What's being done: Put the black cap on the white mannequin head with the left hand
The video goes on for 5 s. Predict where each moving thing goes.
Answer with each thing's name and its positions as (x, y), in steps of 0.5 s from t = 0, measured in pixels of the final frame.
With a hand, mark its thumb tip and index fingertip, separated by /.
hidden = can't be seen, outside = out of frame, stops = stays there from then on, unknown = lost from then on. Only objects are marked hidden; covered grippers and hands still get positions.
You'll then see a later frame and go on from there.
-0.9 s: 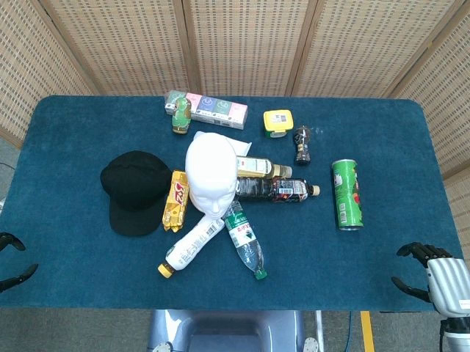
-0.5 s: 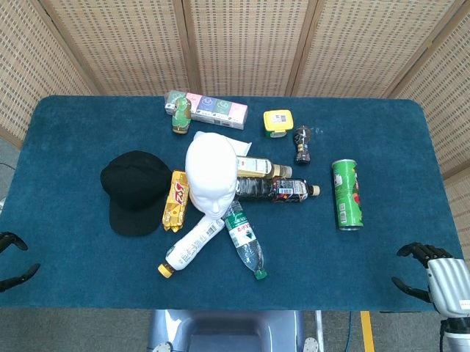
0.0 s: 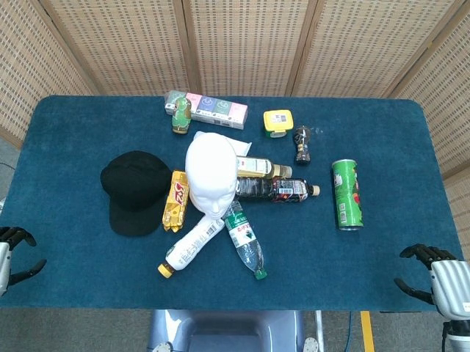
black baseball cap: (136, 191) (136, 191) (136, 191) (136, 191) (136, 191) (136, 191) (135, 189) (134, 175) (134, 158) (133, 146) (127, 143)
left five-fingered robot hand: (46, 260)/(35, 245) (77, 252)/(69, 240) (104, 242)/(98, 231) (120, 238)/(114, 228) (128, 236)/(122, 226) (132, 236)/(126, 225) (135, 232)/(129, 220) (136, 213)/(130, 202) (132, 191)/(126, 180) (115, 171)/(115, 161) (102, 162)/(101, 153)
right five-fingered robot hand: (394, 279)/(399, 256) (394, 279)/(399, 256) (397, 280)/(403, 257) (402, 282)/(409, 259) (405, 283)/(412, 259) (409, 284)/(416, 261) (414, 285)/(422, 262) (419, 286)/(428, 263) (423, 286)/(434, 264) stops

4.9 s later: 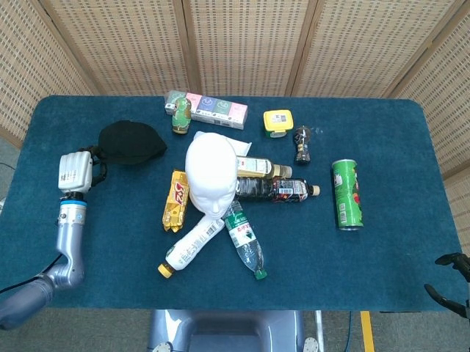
black baseball cap: (130, 143) (117, 144) (109, 142) (120, 129) (153, 108) (196, 100) (213, 112) (211, 135) (209, 154) (209, 169) (209, 174)
left five-fingered robot hand: (105, 164)/(104, 155) (89, 158)/(89, 144) (79, 151)/(79, 133) (87, 139)/(88, 119) (121, 120)/(123, 99) (165, 110)/(168, 86) (183, 122)/(187, 104) (183, 145)/(186, 136) (185, 174)/(190, 165) (186, 193)/(193, 185) (185, 200)/(197, 177)

